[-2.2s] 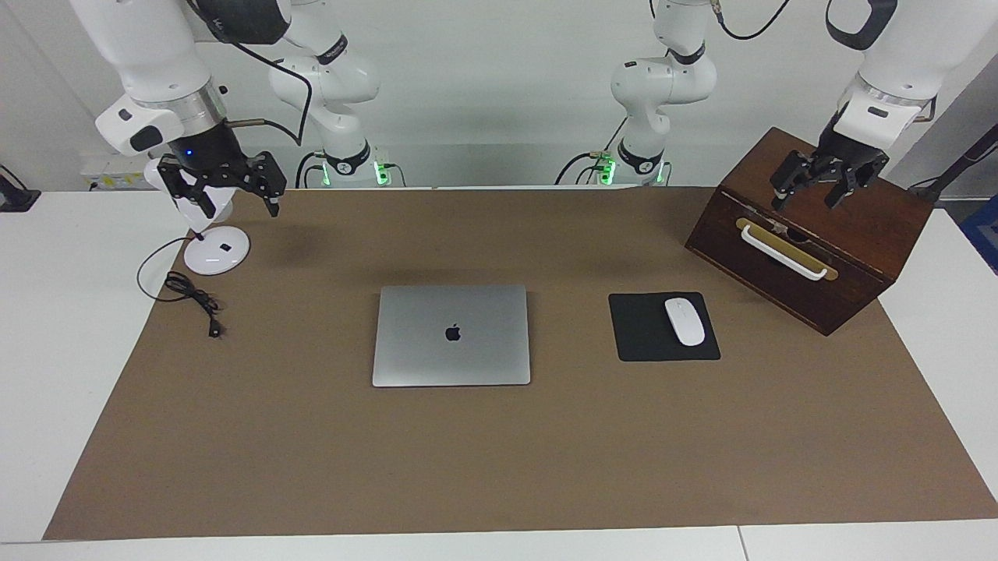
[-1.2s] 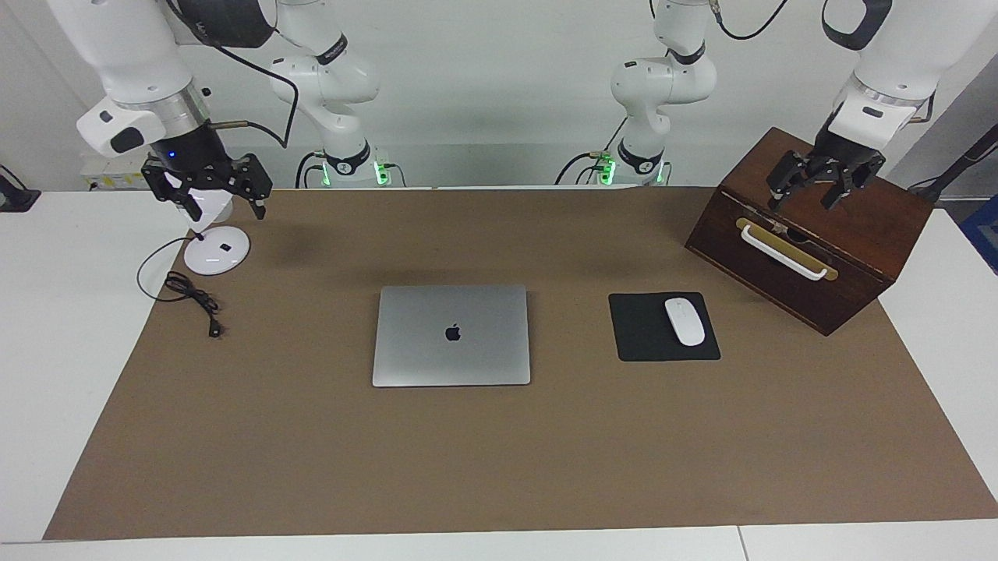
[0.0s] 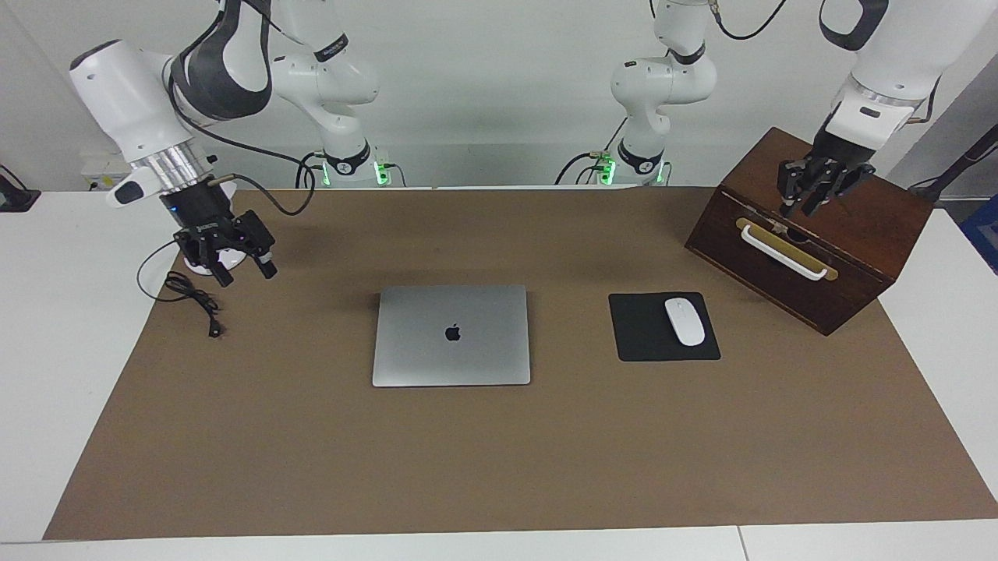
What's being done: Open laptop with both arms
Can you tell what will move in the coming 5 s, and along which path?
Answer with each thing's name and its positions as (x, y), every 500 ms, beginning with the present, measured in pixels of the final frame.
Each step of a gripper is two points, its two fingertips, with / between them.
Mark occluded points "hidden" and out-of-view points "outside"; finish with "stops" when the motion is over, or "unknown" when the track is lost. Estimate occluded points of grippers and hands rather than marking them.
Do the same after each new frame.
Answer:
robot's left gripper: (786, 213)/(808, 211) (799, 226)/(799, 226) (718, 250)/(718, 250) (650, 249)/(651, 249) (603, 250)/(603, 250) (555, 267)/(556, 267) (534, 273)/(535, 273) (525, 286)/(525, 287) (522, 293)/(522, 293) stops
robot's right gripper: (231, 284)/(271, 276) (328, 283)/(353, 274) (408, 272)/(424, 269) (423, 276)/(436, 282) (419, 279)/(431, 286) (415, 283)/(426, 291) (413, 286)/(424, 295) stops

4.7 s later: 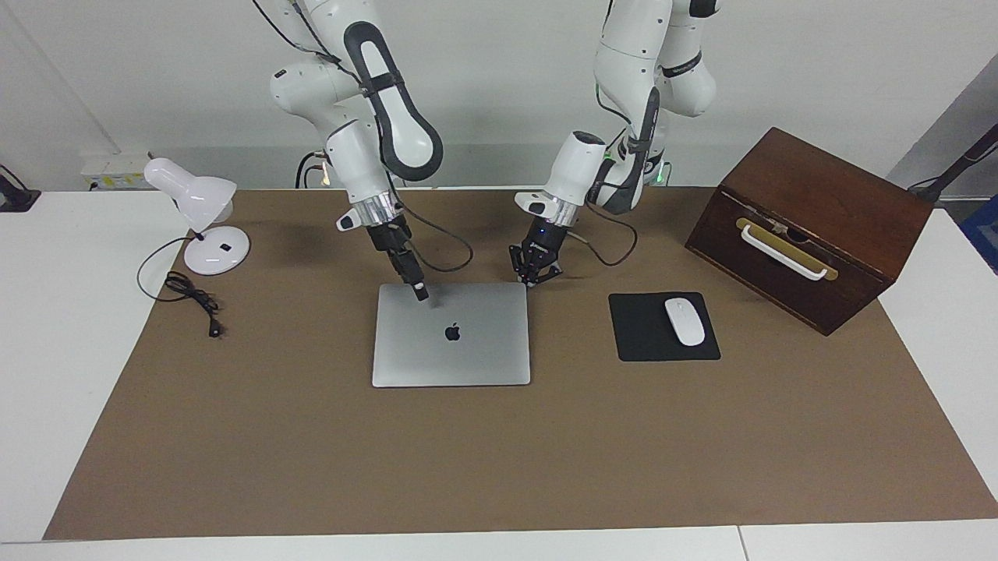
robot's left gripper: (520, 296)/(520, 296) (520, 296)/(520, 296) (520, 296)/(520, 296) (520, 296)/(520, 296) (520, 296)/(520, 296) (520, 296)/(520, 296) (520, 296)/(520, 296) (520, 296)/(520, 296) (520, 296)/(520, 296) (529, 295)/(529, 295) (555, 262)/(555, 262)
robot's right gripper: (413, 289)/(424, 299) (418, 294)/(429, 303) (423, 302)/(435, 308) (420, 318)/(431, 321) (407, 338)/(417, 341) (401, 349)/(410, 351) (400, 352)/(409, 354) (394, 329)/(402, 319) (357, 299)/(387, 258) (234, 338)/(293, 304) (186, 293)/(247, 275)

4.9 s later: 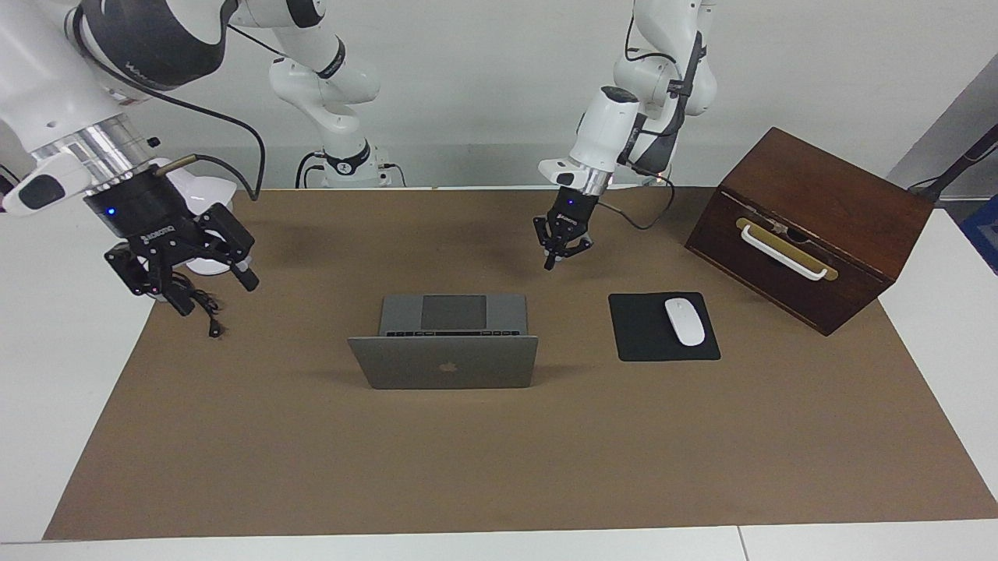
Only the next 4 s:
robot's left gripper: (548, 270)/(548, 270) (612, 221)/(614, 222) (664, 211)/(705, 219) (736, 208)/(784, 209) (773, 198)/(825, 198) (781, 213)/(833, 212) stops
robot's right gripper: (191, 310)/(252, 288) (195, 208)/(256, 209) (203, 207)/(261, 207) (203, 209)/(262, 209) (198, 213)/(258, 213) (196, 216)/(256, 215) (205, 204)/(263, 204) stops

